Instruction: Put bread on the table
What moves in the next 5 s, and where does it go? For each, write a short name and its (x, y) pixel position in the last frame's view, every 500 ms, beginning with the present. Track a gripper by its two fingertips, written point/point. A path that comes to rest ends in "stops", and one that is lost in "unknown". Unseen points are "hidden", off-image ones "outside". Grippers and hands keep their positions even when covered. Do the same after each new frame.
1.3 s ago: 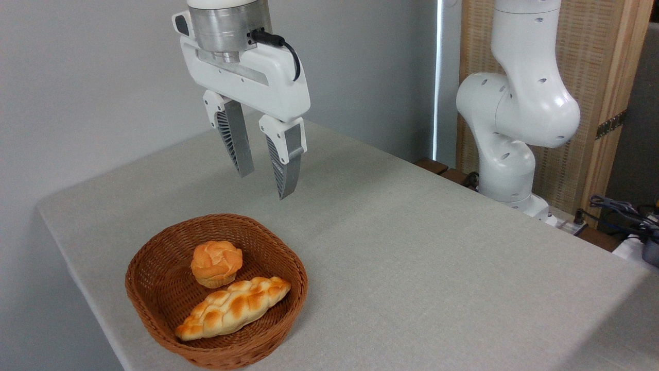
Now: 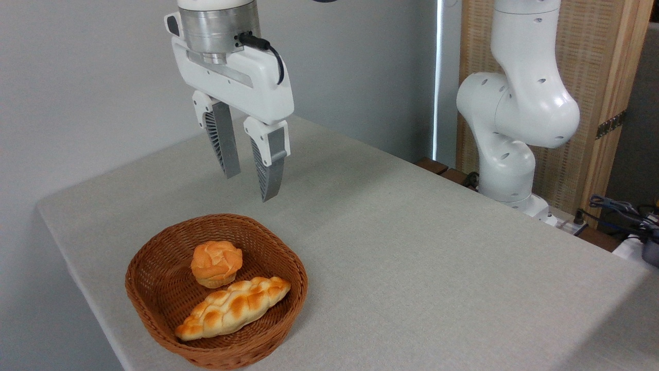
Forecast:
round orange muffin bread: (216, 264) (216, 264) (216, 264) (216, 264) (216, 264) (214, 259) (209, 253) (206, 250) (203, 248) (232, 216) (270, 196)
robot gripper: (233, 176)/(270, 199) (208, 176)/(242, 202) (182, 179)/(213, 207) (184, 200)/(210, 229) (205, 232)/(230, 257) (212, 246)/(237, 269) (206, 243)/(231, 266) (205, 243)/(222, 257) (203, 239)/(215, 250) (231, 206)/(247, 217) (269, 187)/(285, 196)

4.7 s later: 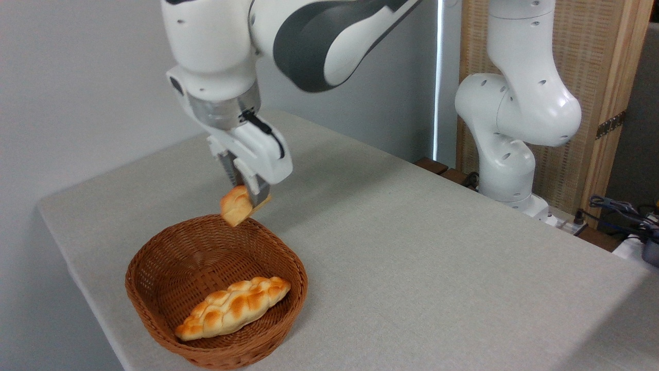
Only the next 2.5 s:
round orange muffin bread: (243, 203) (287, 191) (301, 205) (308, 211) (312, 216) (312, 216)
robot gripper: (242, 193)/(259, 203) (287, 183)/(302, 192) (301, 193)/(315, 202) (284, 180)/(309, 203) (253, 167)/(284, 195) (229, 159)/(263, 184)

